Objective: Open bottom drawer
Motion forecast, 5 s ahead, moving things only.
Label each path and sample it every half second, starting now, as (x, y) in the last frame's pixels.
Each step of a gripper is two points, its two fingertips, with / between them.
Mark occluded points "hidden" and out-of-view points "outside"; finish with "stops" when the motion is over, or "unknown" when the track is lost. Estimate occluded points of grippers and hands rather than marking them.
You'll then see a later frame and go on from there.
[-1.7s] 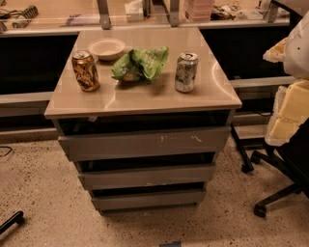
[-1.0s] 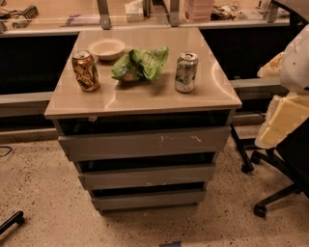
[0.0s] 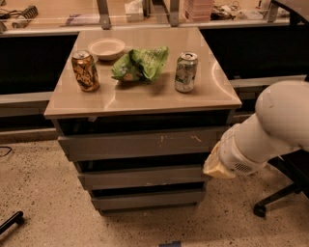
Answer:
white gripper with yellow fingers: (204, 169)/(205, 173) (204, 178)/(204, 181) (203, 186)/(204, 189) (201, 199)/(202, 202) (198, 213)/(199, 215) (196, 221)/(197, 224) (195, 226)/(196, 229) (195, 224)/(196, 226) (187, 220)/(187, 222) (178, 219)/(179, 221) (177, 220)/(178, 222)

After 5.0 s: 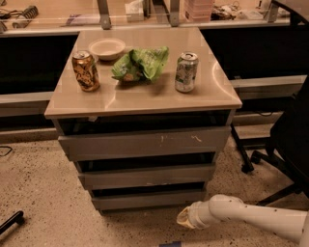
white gripper with yellow fingers: (177, 220)/(178, 222) (177, 220)/(178, 223) (177, 207)/(177, 228) (177, 192)/(175, 231) (175, 185)/(174, 227) (173, 185)/(173, 225) (171, 185)/(172, 224) (169, 185)/(171, 223) (169, 186)/(172, 225) (169, 187)/(172, 227) (170, 189)/(173, 229)

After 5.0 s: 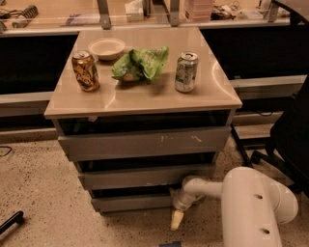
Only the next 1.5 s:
gray drawer: (148, 200) (149, 203) (149, 206) (150, 207)
white gripper with yellow fingers: (170, 189)/(173, 229) (172, 195)/(176, 235) (174, 201)/(179, 240) (175, 205)/(182, 244)

